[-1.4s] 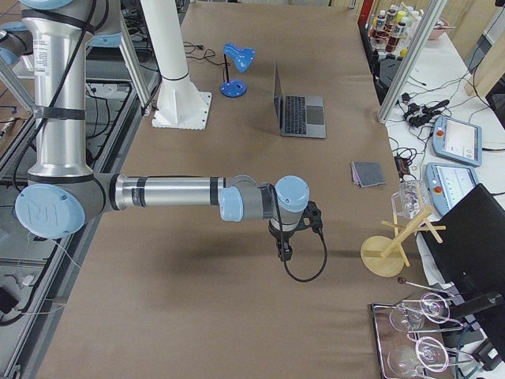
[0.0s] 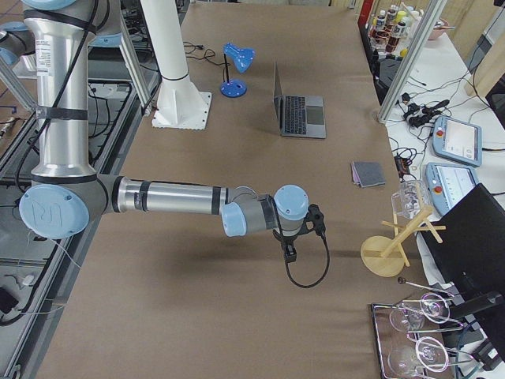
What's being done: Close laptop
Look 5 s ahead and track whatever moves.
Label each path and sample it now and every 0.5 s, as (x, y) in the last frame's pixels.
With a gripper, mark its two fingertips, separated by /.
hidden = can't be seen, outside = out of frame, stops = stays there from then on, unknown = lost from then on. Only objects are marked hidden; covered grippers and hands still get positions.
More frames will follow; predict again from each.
left gripper: (290, 263)/(290, 261) (274, 206)/(275, 204) (258, 148)/(260, 147) (249, 121)/(251, 120) (252, 109)/(254, 108) (261, 102)/(263, 102) (272, 102)/(274, 102) (282, 102)/(285, 102) (298, 106)/(300, 106) (313, 112)/(316, 112) (316, 118)/(319, 118)
right gripper: outside outside (267, 28)/(268, 28) (262, 36)/(264, 36) (264, 48)/(265, 48) (270, 59)/(272, 59) (280, 62)/(281, 62) (290, 66)/(291, 66) (302, 70)/(303, 70) (313, 75)/(315, 75) (315, 81)/(317, 81)

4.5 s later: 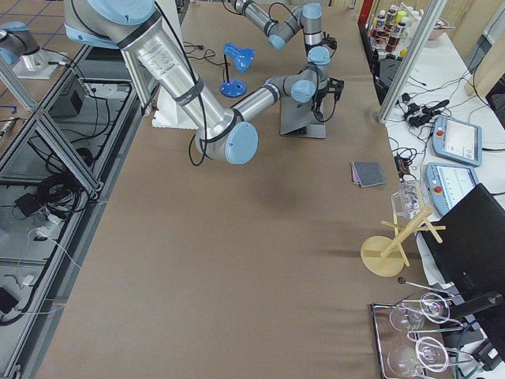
left gripper: (313, 111)/(316, 111) (316, 117)/(318, 117) (320, 122)/(322, 122) (326, 125)/(328, 124) (318, 147)/(320, 146) (291, 202)/(292, 200) (281, 234)/(282, 233) (279, 258)/(280, 256) (278, 276)/(278, 274) stops
right gripper: (313, 74)/(315, 74) (315, 80)/(317, 80) (316, 81)/(318, 81) (315, 71)/(316, 71) (309, 52)/(310, 52) (295, 20)/(297, 20) outside outside outside outside outside

